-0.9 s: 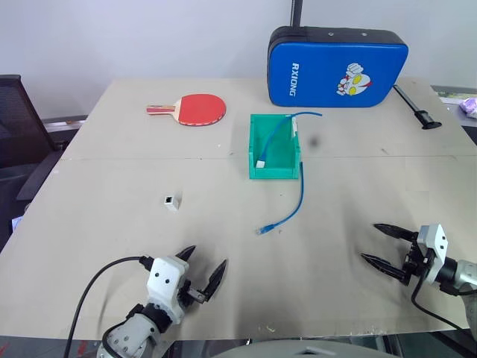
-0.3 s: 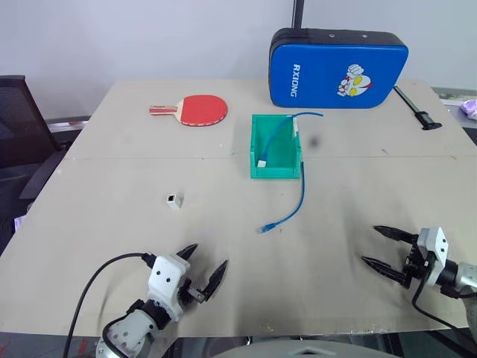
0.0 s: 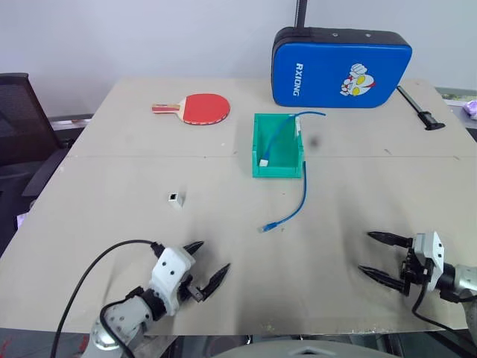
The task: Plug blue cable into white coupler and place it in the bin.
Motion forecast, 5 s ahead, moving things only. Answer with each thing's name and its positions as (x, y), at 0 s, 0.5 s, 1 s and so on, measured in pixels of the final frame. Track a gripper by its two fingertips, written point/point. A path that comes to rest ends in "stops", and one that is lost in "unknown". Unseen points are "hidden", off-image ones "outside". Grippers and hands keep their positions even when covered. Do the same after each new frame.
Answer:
blue network cable: (297, 207) (297, 207) (299, 203) (325, 203) (338, 202) (342, 194) (342, 179) (333, 160) (333, 150) (333, 149) (287, 139)
white coupler: (172, 201) (172, 201) (172, 201) (172, 201) (172, 201) (172, 201) (172, 201) (172, 201) (172, 201) (164, 197) (224, 189)
left gripper: (204, 242)/(230, 263) (257, 207)/(274, 234) (256, 222)/(259, 227) (291, 226)/(295, 231) (306, 229)/(309, 233) (314, 228)/(317, 232) (277, 218)/(292, 233) (164, 231)/(195, 231) (151, 203)/(181, 199) (160, 196)/(171, 196) (219, 191)/(230, 192)
right gripper: (366, 233)/(357, 266) (350, 221)/(341, 259) (354, 223)/(344, 260) (337, 228)/(328, 259) (315, 214)/(312, 235) (310, 210)/(309, 218) (308, 198)/(306, 203) (301, 175)/(298, 179) (290, 175)/(287, 181) (288, 175)/(284, 181) (250, 170)/(246, 176)

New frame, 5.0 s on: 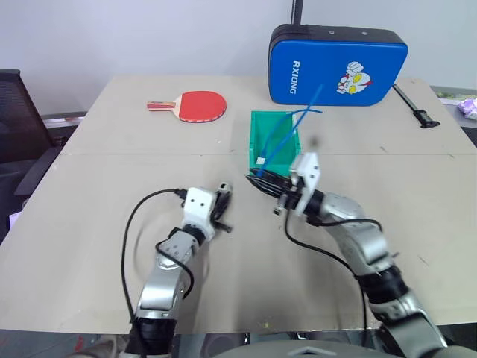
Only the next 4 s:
blue network cable: (287, 139) (262, 141) (255, 141) (250, 143) (242, 145) (251, 142) (275, 108) (275, 120) (271, 132)
white coupler: (224, 189) (236, 194) (238, 194) (237, 195) hidden (244, 187) (263, 153) (273, 153) (274, 157)
left gripper: (219, 191)/(230, 192) (231, 193)/(240, 194) (233, 193)/(242, 195) (233, 193)/(242, 196) (230, 195)/(239, 198) (232, 203)/(250, 213) (223, 168)/(245, 182) (212, 161)/(236, 174) (198, 181)/(223, 191)
right gripper: (250, 170)/(246, 176) (236, 173)/(232, 179) (232, 174)/(228, 180) (231, 178)/(227, 183) (229, 181)/(226, 187) (235, 170)/(231, 176) (259, 134)/(256, 138) (295, 114)/(280, 124) (334, 130)/(313, 145)

